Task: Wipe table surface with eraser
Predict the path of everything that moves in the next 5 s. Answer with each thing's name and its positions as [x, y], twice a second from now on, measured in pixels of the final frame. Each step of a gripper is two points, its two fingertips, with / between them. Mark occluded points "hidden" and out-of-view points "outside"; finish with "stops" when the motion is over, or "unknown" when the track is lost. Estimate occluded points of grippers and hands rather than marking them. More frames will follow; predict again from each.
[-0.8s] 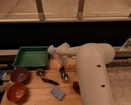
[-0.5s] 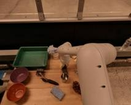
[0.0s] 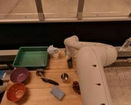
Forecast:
black rectangular eraser: [70, 63] [65, 62] [60, 64] [59, 69] [63, 69] [63, 65] [61, 65] [61, 69] [66, 67] [65, 64] [60, 68]
robot's right gripper: [70, 60]/[72, 60] [66, 58]/[68, 58] [59, 61]/[60, 60] [57, 67]/[59, 66] [65, 66]/[66, 65] [68, 61]/[69, 61] [59, 61]/[61, 61] [59, 66]/[60, 66] [65, 64]/[67, 64] [65, 61]/[66, 61] [58, 65]/[59, 64]

